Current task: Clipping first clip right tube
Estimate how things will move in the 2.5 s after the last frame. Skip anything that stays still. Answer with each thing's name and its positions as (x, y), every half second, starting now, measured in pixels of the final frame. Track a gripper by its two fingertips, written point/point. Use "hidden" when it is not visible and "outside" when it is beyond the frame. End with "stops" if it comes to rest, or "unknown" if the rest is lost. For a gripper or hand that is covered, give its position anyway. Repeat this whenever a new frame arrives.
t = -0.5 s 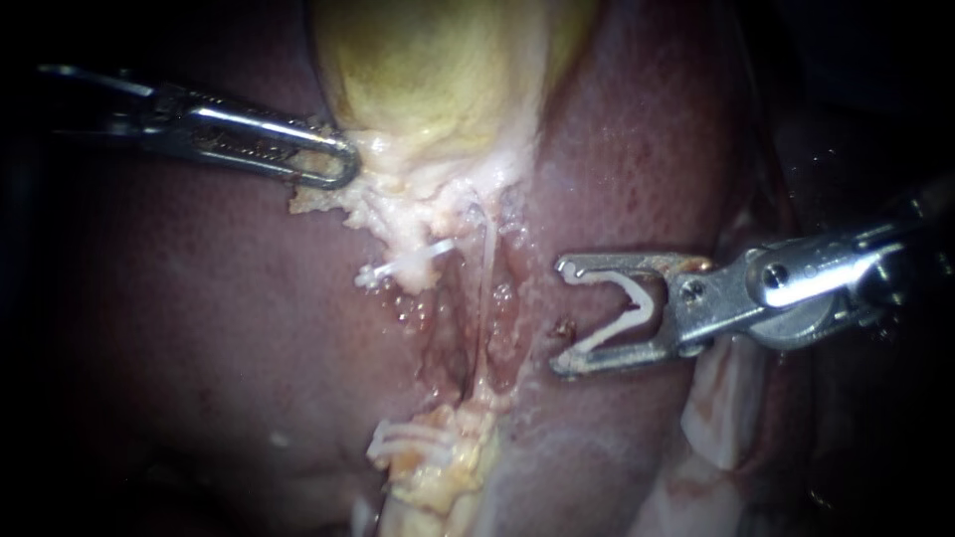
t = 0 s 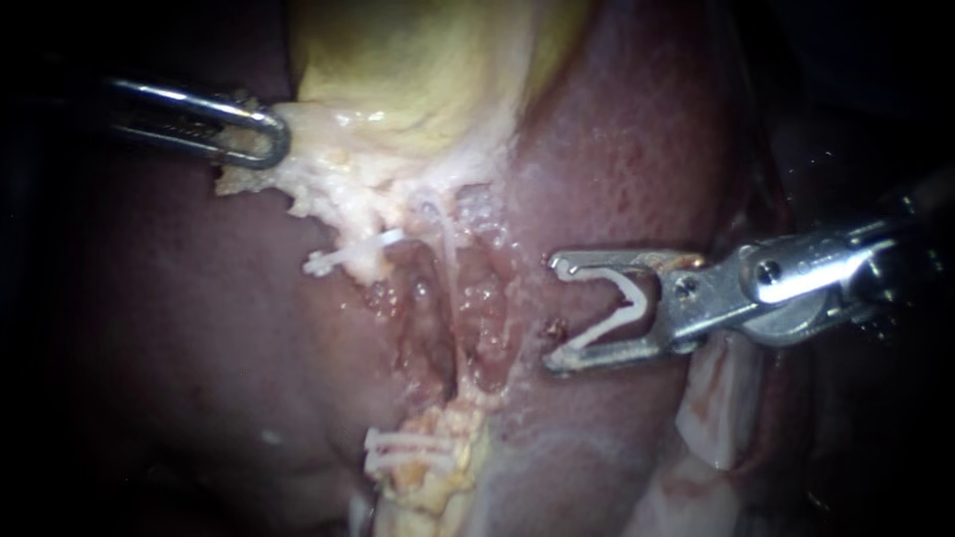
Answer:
white surgical clip: (601, 309) (540, 328) (480, 347) (454, 377) (452, 392) (454, 382)
right gripper: (549, 263)/(545, 361) (489, 289)/(489, 378) (430, 315)/(433, 396) (403, 346)/(409, 427) (395, 367)/(403, 436) (395, 379)/(398, 400)

